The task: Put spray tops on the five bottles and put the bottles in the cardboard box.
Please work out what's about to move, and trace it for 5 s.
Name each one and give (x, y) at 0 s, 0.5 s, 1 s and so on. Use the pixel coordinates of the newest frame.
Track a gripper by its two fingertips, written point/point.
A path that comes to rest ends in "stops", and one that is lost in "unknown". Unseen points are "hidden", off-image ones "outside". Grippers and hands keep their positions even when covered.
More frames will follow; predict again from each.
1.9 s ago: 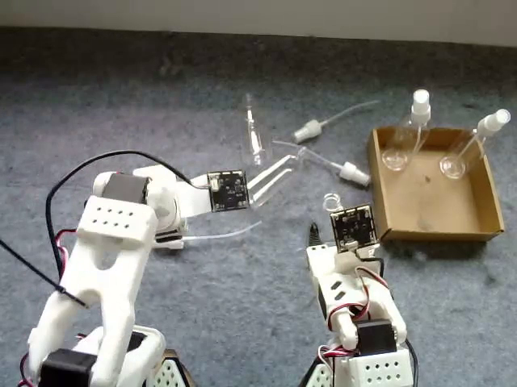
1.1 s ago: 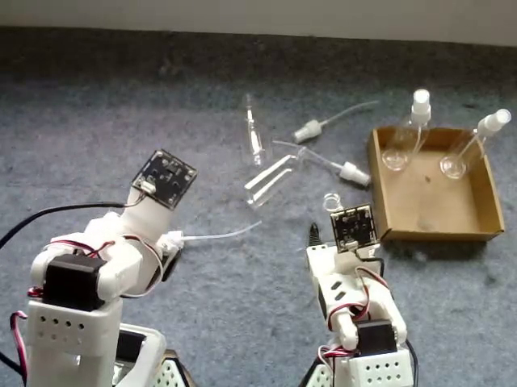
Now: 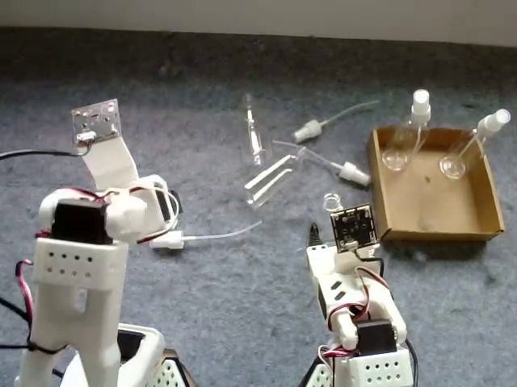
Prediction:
left gripper: (145, 222)/(172, 210) (144, 236)/(179, 221) (158, 244)/(189, 231) (166, 244)/(207, 225) (167, 238)/(198, 226) (163, 231)/(187, 232) (162, 229)/(187, 231) (160, 234)/(202, 232) (162, 235)/(205, 216) (164, 232)/(205, 210) (159, 233)/(196, 212)

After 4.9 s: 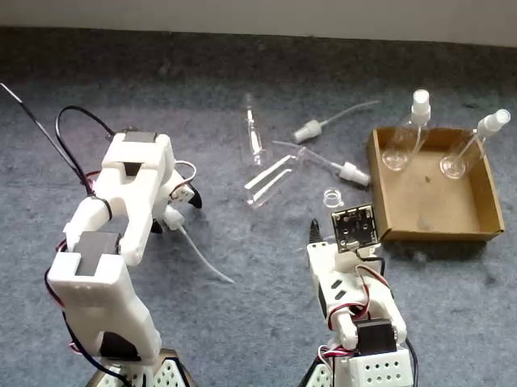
white spray top with tube: (189, 240) (185, 245) (181, 239) (187, 228) (189, 174) (187, 117) (246, 132) (267, 130) (290, 163) (295, 184) (291, 191)
clear plastic bottle: (333, 221) (333, 221) (334, 214) (330, 210) (309, 214) (285, 220) stops
left gripper: (159, 233)/(200, 208) (161, 235)/(182, 226) (156, 228)/(177, 219) (170, 202)/(191, 198) (172, 143)/(198, 142) (168, 94)/(201, 95) (231, 105)/(266, 115) (253, 101)/(287, 113) (284, 135)/(314, 152) (291, 161)/(317, 179) (287, 169)/(312, 185)
right gripper: (314, 219)/(351, 213) (314, 219)/(351, 213) (315, 210)/(353, 205) (311, 207)/(350, 200) (290, 212)/(328, 200) (267, 221)/(304, 204) (267, 221)/(304, 204) (266, 215)/(304, 201) stops

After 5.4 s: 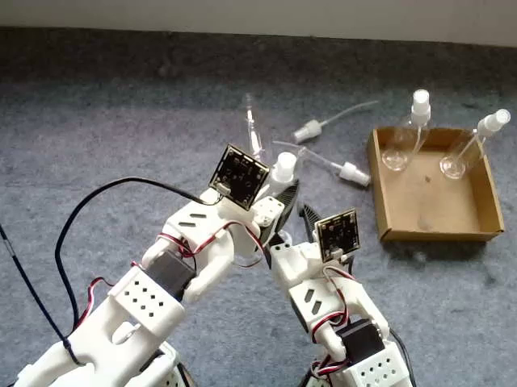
white spray top with tube: (280, 189) (278, 188) (276, 188) (277, 187) (278, 187) (279, 187) (279, 186) (278, 190) (277, 193) (276, 190) (275, 169)
clear plastic bottle: (280, 221) (280, 221) (279, 222) (279, 222) (281, 221) (283, 220) (286, 219) (287, 219) (286, 220) (285, 217) (295, 206)
left gripper: (270, 170)/(298, 179) (267, 170)/(296, 178) (265, 170)/(294, 176) (265, 168)/(295, 175) (267, 167)/(296, 175) (269, 165)/(297, 174) (269, 164)/(297, 173) (268, 169)/(295, 178) (267, 172)/(293, 181) (266, 169)/(292, 180) (262, 184)/(292, 192)
right gripper: (264, 218)/(302, 204) (264, 218)/(302, 204) (263, 219)/(302, 205) (263, 219)/(303, 204) (265, 218)/(304, 204) (267, 216)/(306, 202) (268, 217)/(306, 200) (268, 219)/(303, 200) (267, 219)/(301, 200) (267, 215)/(301, 196) (275, 207)/(310, 194)

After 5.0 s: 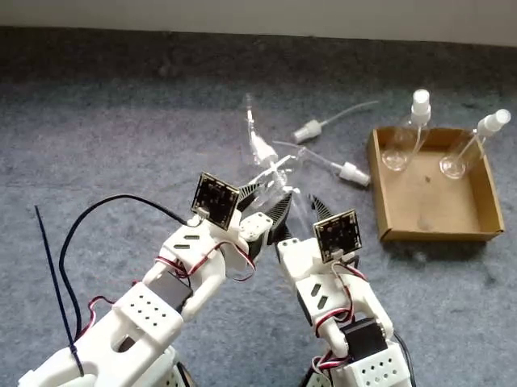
clear plastic bottle: (295, 206) (296, 192) (302, 195) (306, 206) (307, 231) (308, 255) (308, 257) (309, 259) (309, 261) hidden (307, 252)
left gripper: (262, 184)/(292, 192) (222, 162)/(247, 169) (208, 164)/(234, 169) (199, 164)/(225, 169) stops
right gripper: (275, 207)/(310, 194) (284, 202)/(318, 190) (290, 207)/(324, 196) (294, 219)/(328, 207) (296, 241)/(331, 224) (297, 262)/(334, 241) (296, 263)/(332, 243) (294, 264)/(330, 246) (295, 269)/(330, 251) (295, 273)/(327, 254) (290, 267)/(322, 248)

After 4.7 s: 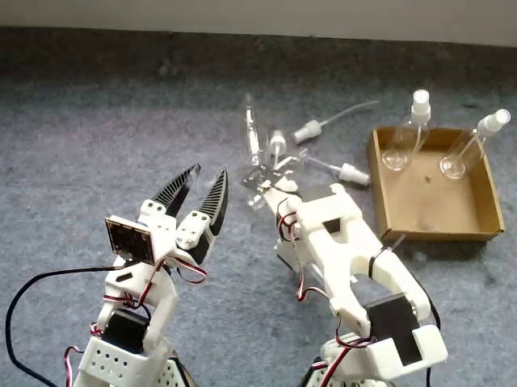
clear plastic bottle: hidden (307, 252) (312, 227) (314, 208) (315, 213) (320, 214) (322, 217) (352, 214) (368, 214) stops
left gripper: (199, 164)/(225, 169) (199, 164)/(225, 169) (199, 164)/(225, 169) (199, 164)/(225, 169) (199, 166)/(226, 171) (201, 170)/(226, 176) (193, 182)/(218, 188) (164, 160)/(197, 164) (194, 145)/(228, 157) (230, 127)/(260, 139) (257, 131)/(284, 143)
right gripper: (292, 270)/(323, 252) (288, 265)/(322, 246) (293, 227)/(329, 213) (294, 205)/(332, 196) (293, 207)/(333, 198) (295, 203)/(335, 194) (297, 205)/(337, 195) (332, 202)/(372, 202) (347, 201)/(386, 203) (347, 201)/(386, 203) (342, 202)/(382, 203)

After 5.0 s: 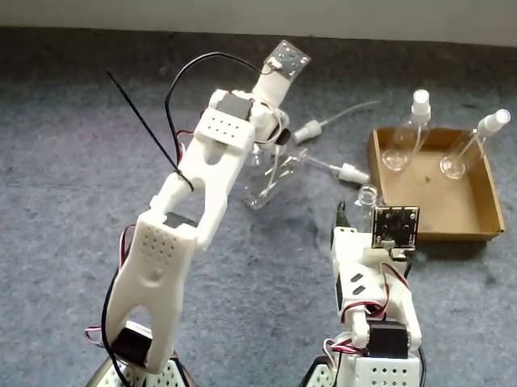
white spray top with tube: (275, 162) (260, 161) hidden hidden hidden (254, 153) hidden hidden hidden (277, 96) (271, 85)
clear plastic bottle: (364, 214) (361, 218) (361, 218) (361, 218) (361, 218) (361, 218) (352, 219) (339, 217) (329, 211) (322, 208) (324, 205)
clear plastic bottle: (274, 180) (271, 186) (269, 190) stops
clear plastic bottle: (254, 133) hidden hidden (243, 135) (245, 135) (249, 135) (247, 135) stops
left gripper: (257, 131)/(284, 143) (262, 139)/(289, 156) (261, 144)/(289, 164) (264, 147)/(284, 162) (264, 144)/(279, 154) (260, 131)/(276, 139) (262, 116)/(279, 125) (266, 100)/(285, 110) (269, 82)/(291, 93) (280, 66)/(305, 79) (272, 58)/(301, 69)
right gripper: (342, 202)/(382, 203) (339, 206)/(380, 206) (339, 206)/(380, 206) (339, 206)/(380, 206) (339, 206)/(380, 206) (339, 206)/(380, 206) (331, 207)/(370, 206) (317, 204)/(357, 201) (305, 198)/(344, 192) (298, 194)/(337, 186) (299, 188)/(340, 181)

